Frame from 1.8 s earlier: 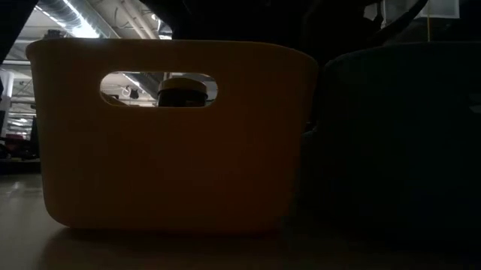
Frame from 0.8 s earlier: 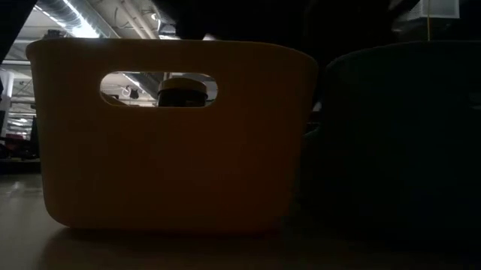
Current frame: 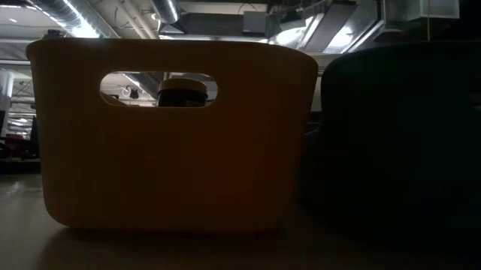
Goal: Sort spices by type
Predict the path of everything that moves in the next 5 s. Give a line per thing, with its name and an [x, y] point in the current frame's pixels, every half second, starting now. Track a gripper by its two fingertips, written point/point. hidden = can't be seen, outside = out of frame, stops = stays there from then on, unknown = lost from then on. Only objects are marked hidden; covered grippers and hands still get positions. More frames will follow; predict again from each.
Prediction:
clear spice jar: hidden hidden hidden hidden hidden hidden hidden [171, 5] [219, 12] [234, 6] [237, 4]
left gripper: outside outside outside outside outside outside [34, 14]/[75, 9] [140, 16]/[190, 4] [173, 28]/[235, 8] [194, 18]/[243, 4] [195, 16]/[242, 3]
right gripper: outside outside outside outside outside outside outside outside [254, 10]/[304, 26] [228, 20]/[281, 31] [224, 18]/[272, 25]

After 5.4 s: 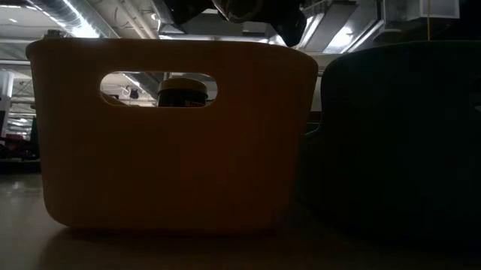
yellow plastic bin: [171, 135] [171, 135] [171, 135] [171, 135] [171, 135] [171, 135] [147, 133] [128, 133] stops
dark green plastic bin: [401, 141] [401, 141] [401, 141] [401, 141] [404, 131] [409, 115] [398, 114] [389, 137] stops
dark jar with yellow lid: [182, 116] [182, 116] [182, 116] [182, 116] [181, 116] [180, 116] [168, 116] [158, 115] stops
clear spice jar: [238, 3] [282, 16] [325, 27] [339, 50] [334, 75] hidden hidden [304, 103] [304, 104] hidden hidden
left gripper: [194, 15]/[240, 2] [183, 22]/[216, 13] [182, 25]/[213, 19] [185, 24]/[218, 16] [186, 22]/[219, 14] [186, 22]/[219, 14] [186, 22]/[219, 14] [186, 22]/[219, 14] [186, 22]/[219, 14] [186, 22]/[219, 14] [183, 22]/[215, 15]
right gripper: [224, 15]/[267, 19] [268, 24]/[310, 34] [316, 33]/[348, 48] [334, 55]/[363, 68] [332, 75]/[362, 86] [333, 74]/[363, 85] [319, 75]/[349, 86] [307, 92]/[334, 103] [307, 92]/[336, 103] [310, 83]/[357, 101] [325, 40]/[376, 60]

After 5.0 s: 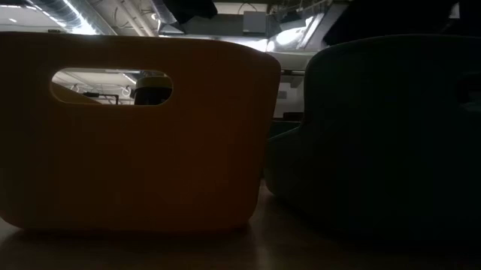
left gripper: [183, 22]/[215, 15] [175, 24]/[202, 21] [167, 25]/[189, 27] [171, 27]/[189, 27] [178, 28]/[193, 24] [169, 21]/[186, 17] [157, 12]/[175, 8] [137, 10]/[159, 6] [85, 32]/[122, 30] [77, 33]/[112, 27] [79, 29]/[109, 16]

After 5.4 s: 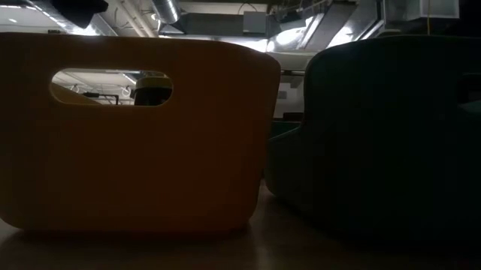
reddish-brown spice packet: hidden hidden hidden [292, 10] [222, 19] [253, 30] [276, 52] [290, 80] [290, 101] [292, 118] [292, 124]
left gripper: [81, 26]/[106, 8] [86, 29]/[107, 14] [91, 31]/[107, 20] [91, 47]/[110, 37] [83, 81]/[118, 70] [84, 83]/[123, 70] stops
right gripper: outside outside outside outside [218, 19]/[233, 13] [245, 32]/[261, 26] [268, 52]/[282, 48] [284, 77]/[297, 74] [286, 101]/[299, 100] [284, 112]/[301, 113] [272, 96]/[307, 107]

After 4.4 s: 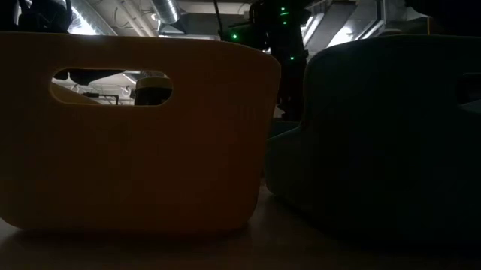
right gripper: [286, 114]/[301, 114] [277, 106]/[304, 111] [273, 40]/[310, 76] [320, 28]/[345, 48] outside outside outside outside outside outside outside

